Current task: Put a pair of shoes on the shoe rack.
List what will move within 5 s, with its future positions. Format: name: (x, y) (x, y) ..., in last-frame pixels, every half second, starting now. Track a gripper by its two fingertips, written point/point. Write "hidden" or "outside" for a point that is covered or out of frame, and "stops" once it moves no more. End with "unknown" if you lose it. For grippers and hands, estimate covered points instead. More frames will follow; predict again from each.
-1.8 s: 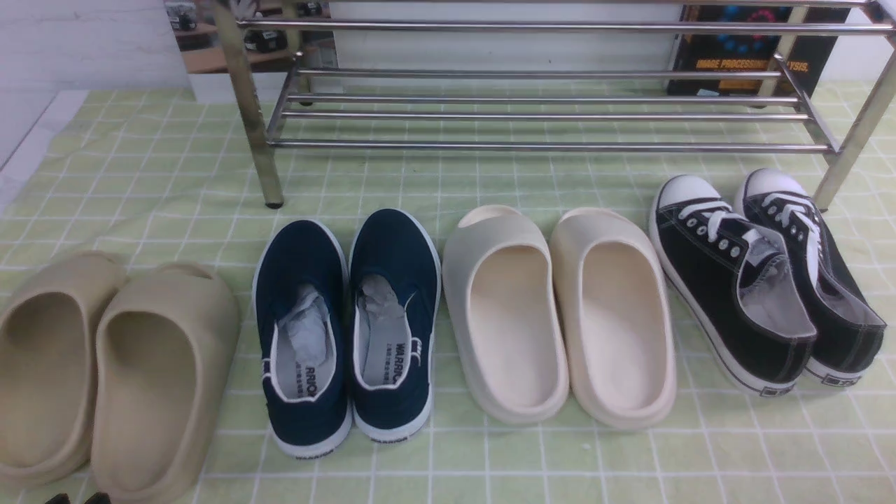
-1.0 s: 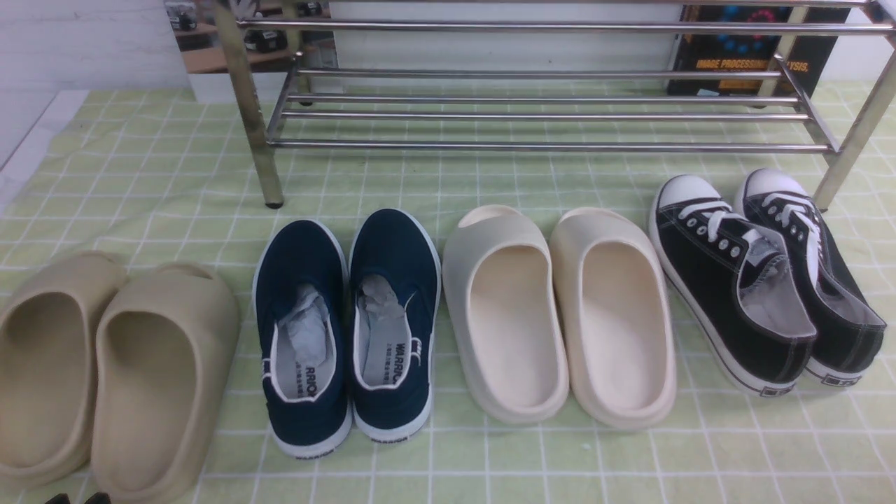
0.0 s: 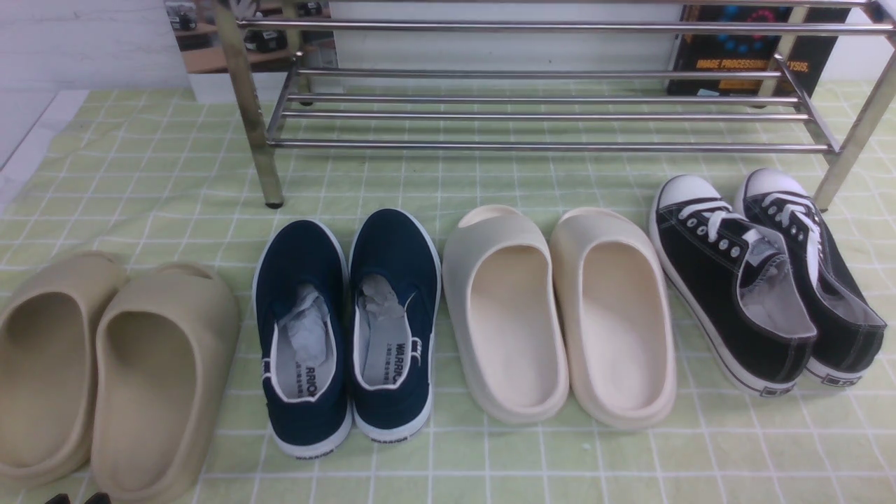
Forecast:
black lace-up sneaker: (732, 284) (732, 284) (732, 284) (732, 284) (732, 284) (735, 284) (755, 192) (671, 112) (661, 110) (651, 109) (645, 108)
robot's right gripper: outside outside outside outside (719, 295)/(772, 284) (714, 304)/(716, 304) (721, 202)/(723, 202) (645, 118)/(646, 118) (620, 96)/(657, 88) (770, 156)/(835, 145) (772, 288)/(823, 285)

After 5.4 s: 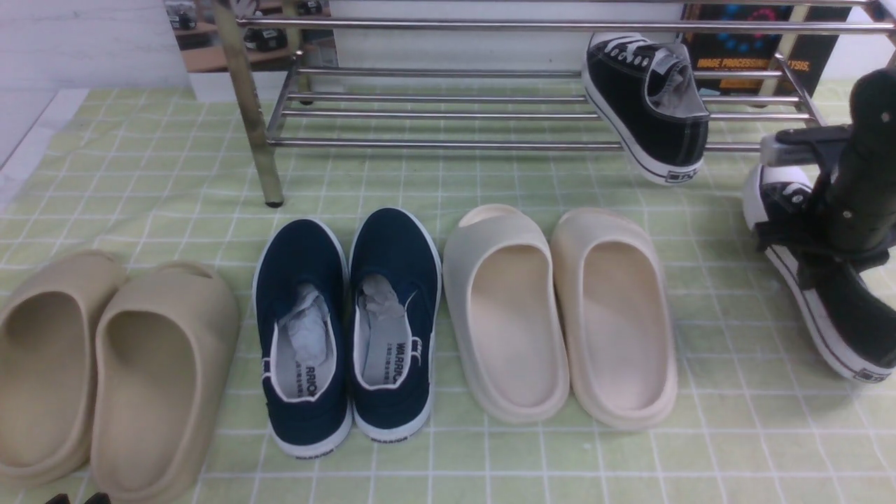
black lace-up sneaker: (825, 272) (792, 147) (754, 114) stops
robot's right gripper: (800, 275)/(823, 274) (767, 134)/(785, 132) (730, 119)/(743, 118) (700, 86)/(755, 81) outside outside outside outside outside stops

